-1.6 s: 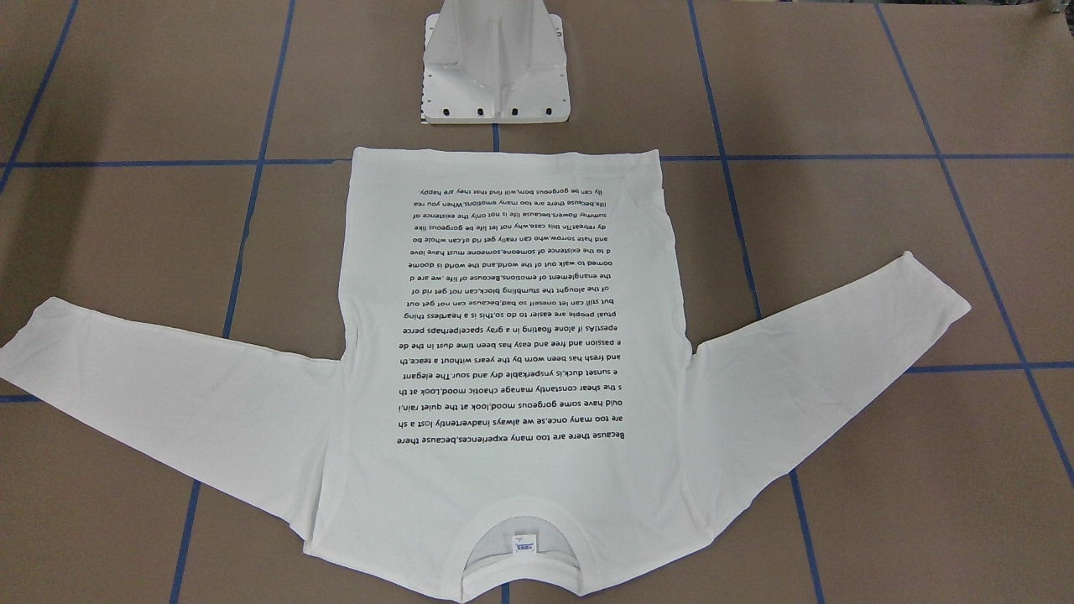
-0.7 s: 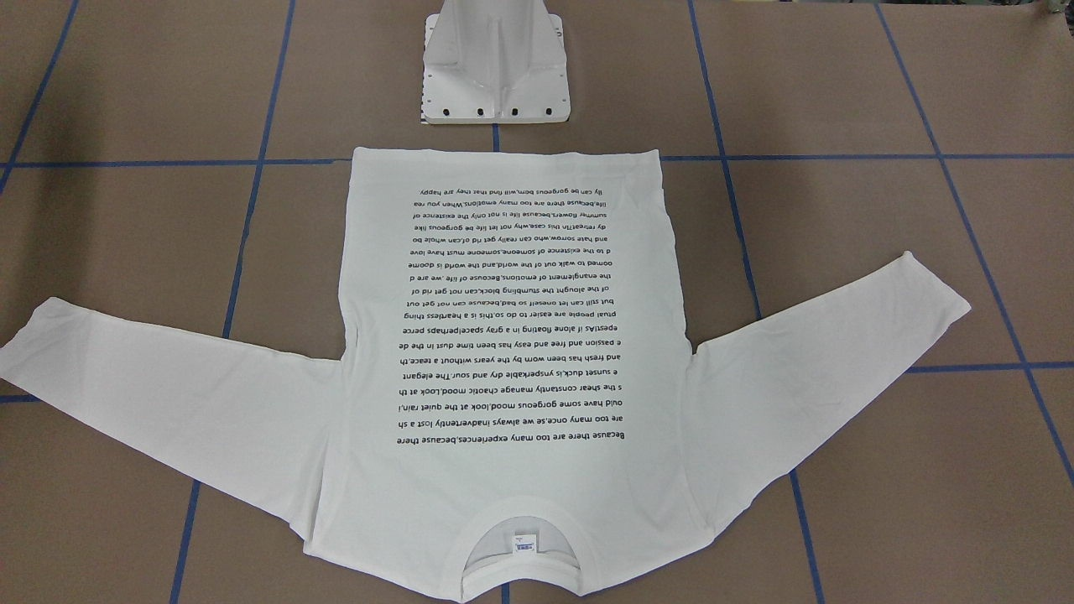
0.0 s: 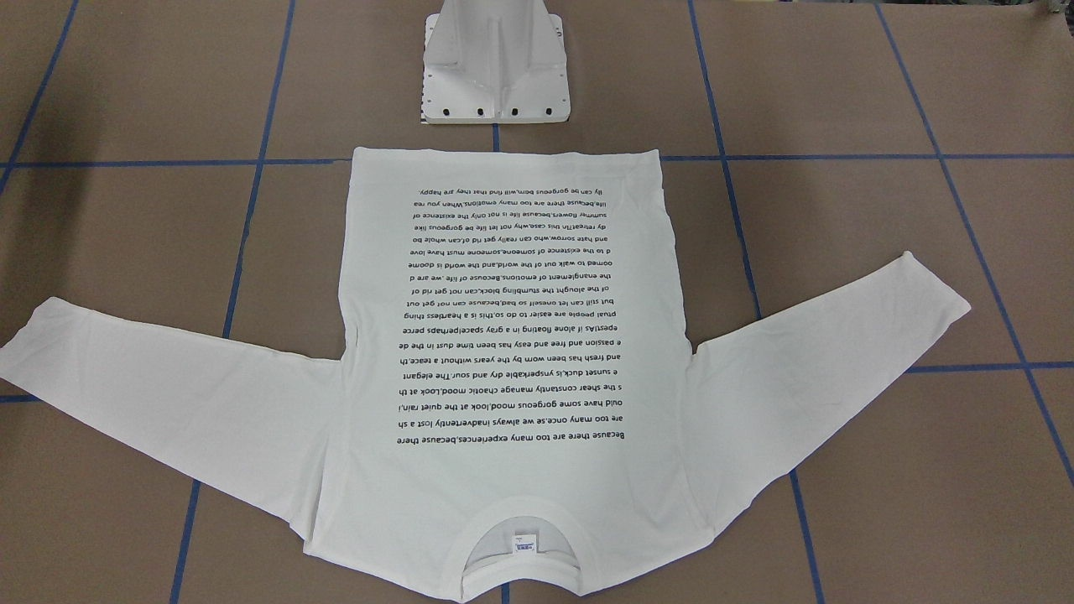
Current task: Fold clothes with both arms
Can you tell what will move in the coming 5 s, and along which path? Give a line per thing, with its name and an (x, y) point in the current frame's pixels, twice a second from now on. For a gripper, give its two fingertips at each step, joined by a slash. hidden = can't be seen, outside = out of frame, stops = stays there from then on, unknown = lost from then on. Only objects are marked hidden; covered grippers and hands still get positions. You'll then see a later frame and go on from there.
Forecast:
white long-sleeve shirt with black text: (500, 381) (500, 381) (500, 381) (500, 381) (500, 381) (500, 381) (500, 381) (500, 381) (508, 382) (531, 380) (542, 378)
robot's right gripper: outside outside (6, 307)/outside (39, 308)/outside (59, 312)/(6, 320) (66, 316)/(24, 322) (65, 324)/(51, 327) (40, 328)/(38, 329) (68, 357)/(65, 358) (270, 376)/(267, 376) (481, 382)/(478, 382)

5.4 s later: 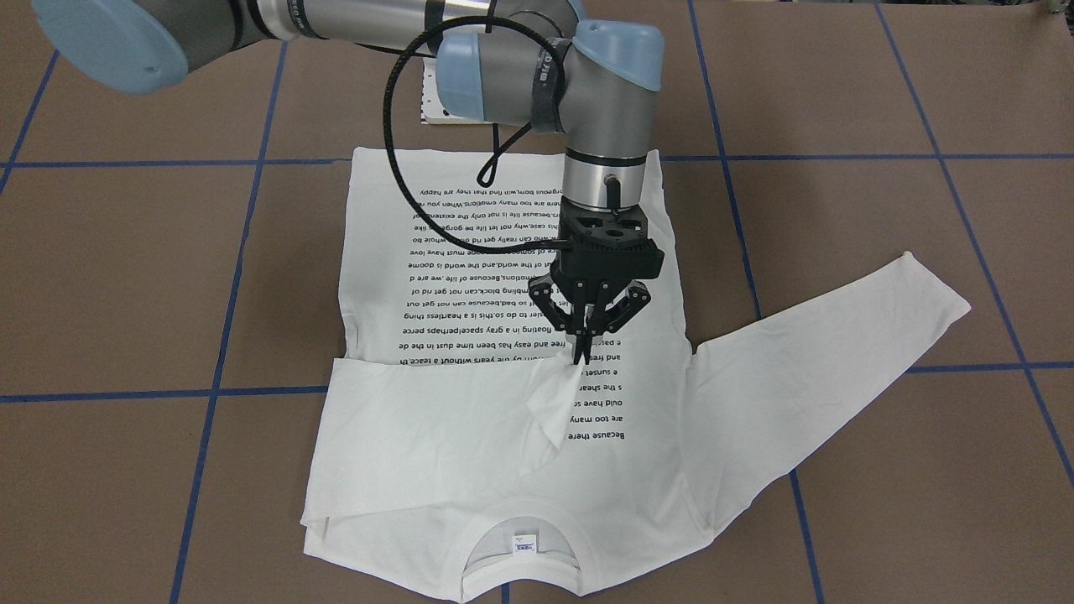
robot's left gripper: outside outside outside outside outside (1066, 234)/(996, 215) (984, 254)/(925, 236) (958, 259)/(903, 241) (939, 259)/(890, 243) (935, 264)/(887, 248) (930, 267)/(888, 253)
robot's right gripper: (580, 363)/(578, 363) (634, 338)/(630, 338) (668, 324)/(629, 323) (607, 360)/(529, 353) (328, 363)/(237, 375) (70, 315)/outside (15, 285)/outside stops

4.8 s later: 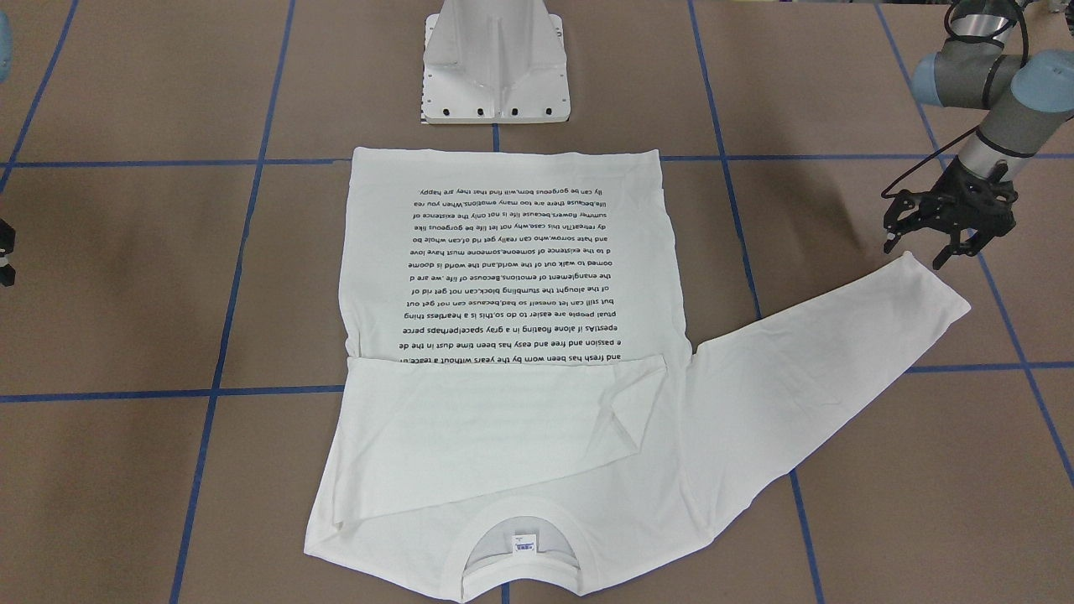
white long-sleeve shirt with black text: (550, 376) (550, 376) (550, 376) (550, 376) (550, 376) (542, 376) (532, 377) (523, 377) (517, 376) stops
robot's left gripper: (932, 267)/(887, 251) (924, 267)/(891, 256) (914, 266)/(899, 260) (906, 262)/(906, 262) (905, 259)/(905, 259) (915, 319)/(915, 319) (831, 383)/(830, 383) (589, 405)/(589, 405) (430, 333)/(429, 333) (430, 302)/(401, 290) (568, 300)/(503, 271)
robot's right gripper: (10, 284)/outside (10, 284)/outside (10, 284)/outside (12, 285)/outside (12, 284)/outside (13, 284)/outside (14, 284)/outside (13, 285)/outside (11, 285)/outside (14, 286)/outside (170, 306)/(85, 320)

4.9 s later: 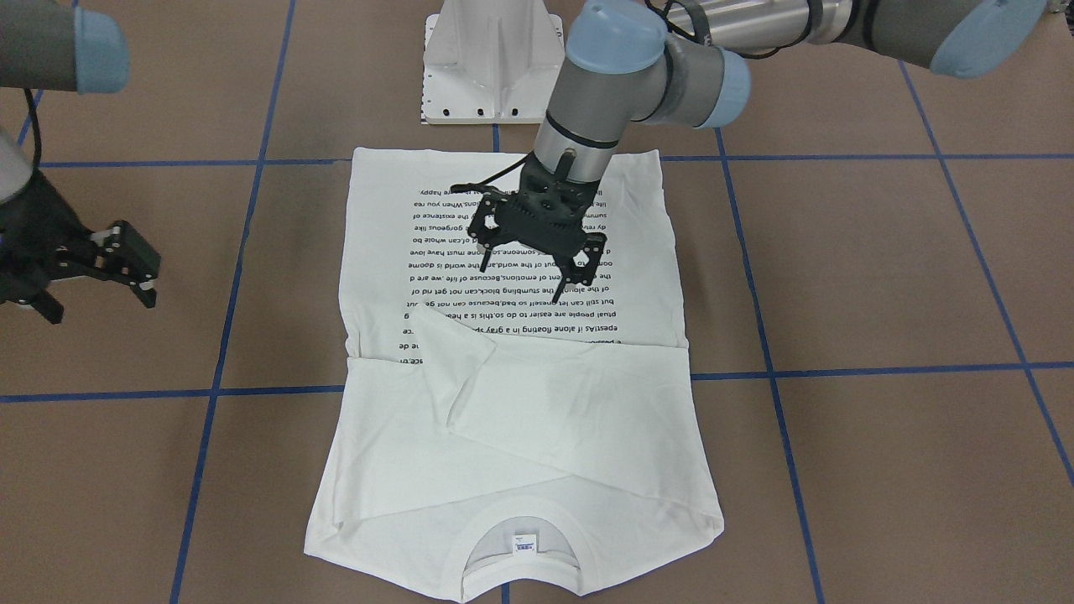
robot's left gripper: (548, 299)/(484, 271) (740, 318)/(668, 282) (874, 328)/(798, 285) (885, 326)/(809, 284) (888, 325)/(812, 283) (889, 323)/(813, 281) (888, 322)/(812, 280) (887, 320)/(811, 279) (880, 312)/(803, 272) (879, 308)/(802, 268) (865, 295)/(790, 261)
robot's right gripper: (145, 303)/(59, 318) (341, 306)/(264, 310) (474, 328)/(406, 321) (505, 355)/(443, 343) (512, 359)/(457, 349) (499, 353)/(472, 349) (487, 351)/(478, 349) (456, 347)/(454, 347) (378, 360)/(376, 360) (366, 364)/(340, 363) (401, 310)/(332, 309)

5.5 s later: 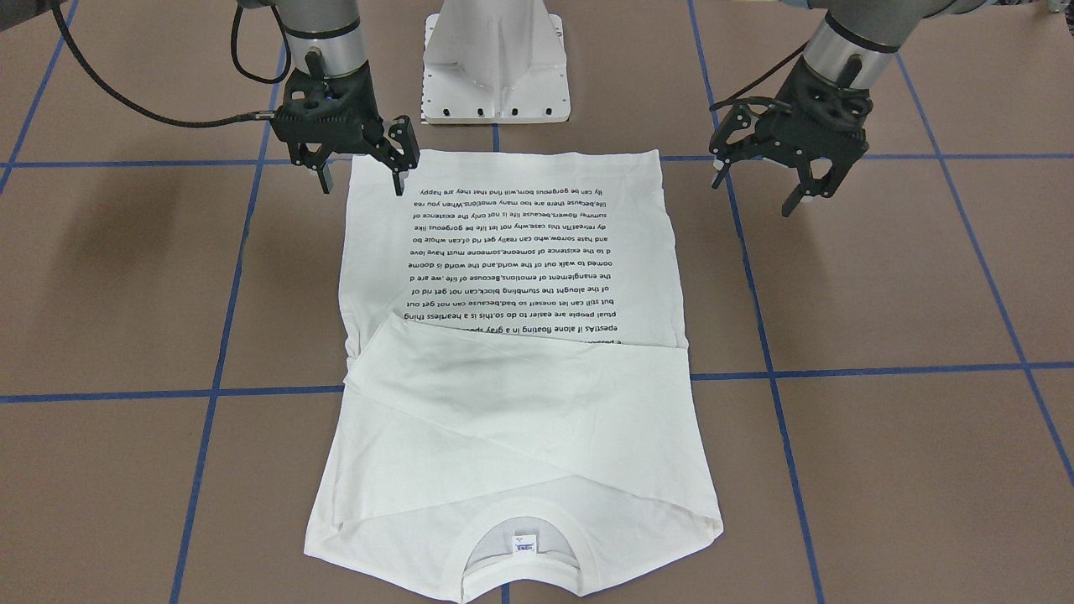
robot's left gripper: (784, 217)/(720, 191) (710, 171)/(655, 156) (683, 164)/(634, 158) (670, 166)/(641, 162) (667, 164)/(640, 161) (661, 162)/(640, 159) (646, 157)/(646, 156) (640, 148)/(639, 147) (636, 140)/(635, 140) stops
robot's right gripper: (397, 199)/(331, 197) (389, 137)/(329, 135) (387, 129)/(328, 127) (386, 131)/(328, 128) (386, 131)/(327, 128) (385, 132)/(326, 129) (372, 138)/(314, 134) (373, 157)/(325, 155) (374, 157)/(344, 156) (373, 161)/(344, 159) (363, 161)/(361, 161)

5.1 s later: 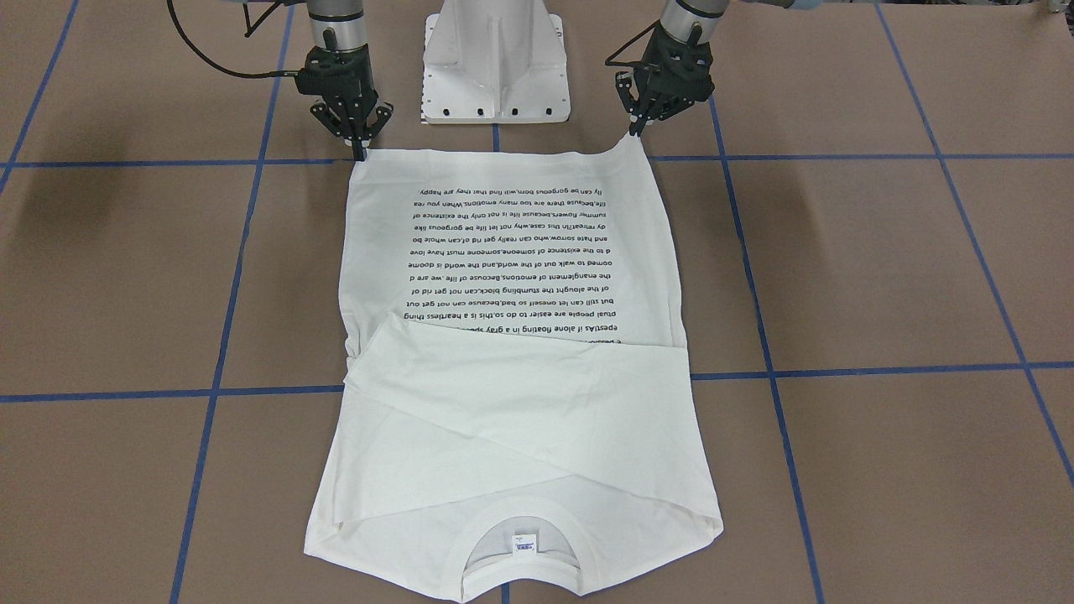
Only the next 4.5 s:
white long-sleeve shirt with black text: (513, 374) (512, 304) (511, 243) (516, 280) (522, 317) (525, 344) stops
robot's left gripper: (633, 135)/(633, 135) (632, 106)/(632, 106) outside (669, 72)/(668, 72) (726, 184)/(725, 184) (717, 331)/(716, 331) (719, 395)/(719, 395) (725, 410)/(724, 410) (740, 384)/(695, 377) (715, 284)/(657, 270)
robot's right gripper: (363, 161)/(361, 161) (350, 125)/(349, 125) (307, 43)/(306, 43) (288, 93)/(287, 93) (315, 186)/(313, 186) (342, 301)/(340, 301) (338, 390)/(336, 390) (325, 414)/(323, 413) (341, 417)/(291, 414) (333, 384)/(256, 384)

